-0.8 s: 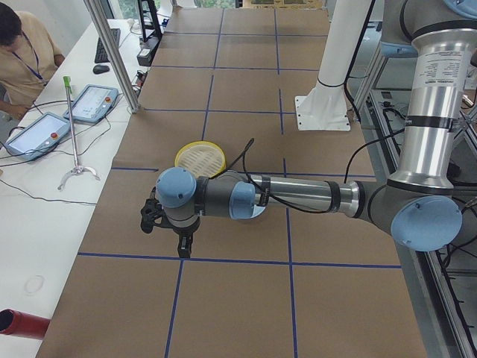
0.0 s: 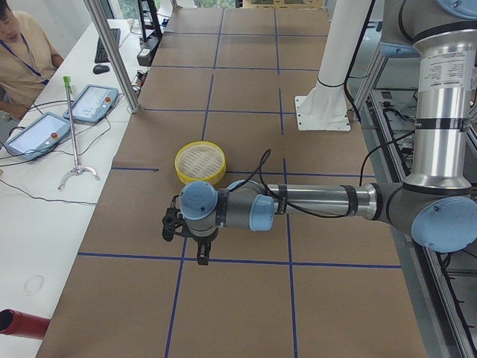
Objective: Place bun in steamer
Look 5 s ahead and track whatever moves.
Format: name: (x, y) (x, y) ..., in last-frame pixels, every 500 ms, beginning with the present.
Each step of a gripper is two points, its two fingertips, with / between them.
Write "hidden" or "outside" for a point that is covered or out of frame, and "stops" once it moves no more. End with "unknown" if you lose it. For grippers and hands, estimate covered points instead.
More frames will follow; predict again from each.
small white bun: hidden hidden hidden hidden hidden hidden (242, 198) (241, 196) (239, 190) (221, 174) (208, 164)
black robot gripper: (202, 265)/(204, 256) (207, 243)/(210, 235) (217, 228)/(220, 220) (233, 225)/(235, 216) (239, 219)/(240, 209) (244, 213)/(245, 203) (247, 208)/(247, 200) (246, 204)/(246, 198) (244, 198)/(244, 192) (225, 182)/(226, 176) (211, 171)/(212, 166)

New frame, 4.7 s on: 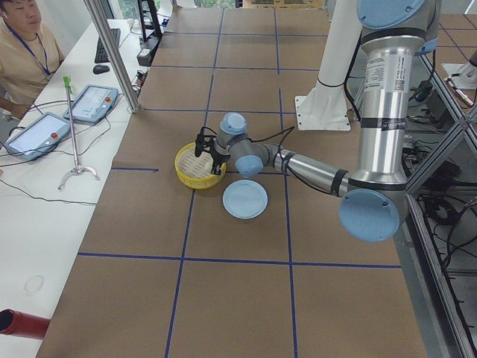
small white bun: (211, 166) (206, 162) (201, 159) (201, 160) (202, 161) (202, 161) (202, 161) hidden hidden hidden hidden
black robot gripper: (215, 174)/(216, 168) (207, 170)/(208, 164) (200, 166)/(201, 160) (202, 166)/(203, 160) (203, 167)/(205, 160) (199, 167)/(201, 160) (195, 168)/(197, 160) (184, 186)/(187, 177) (169, 213)/(172, 204) (169, 228)/(172, 219) (169, 238)/(172, 229)

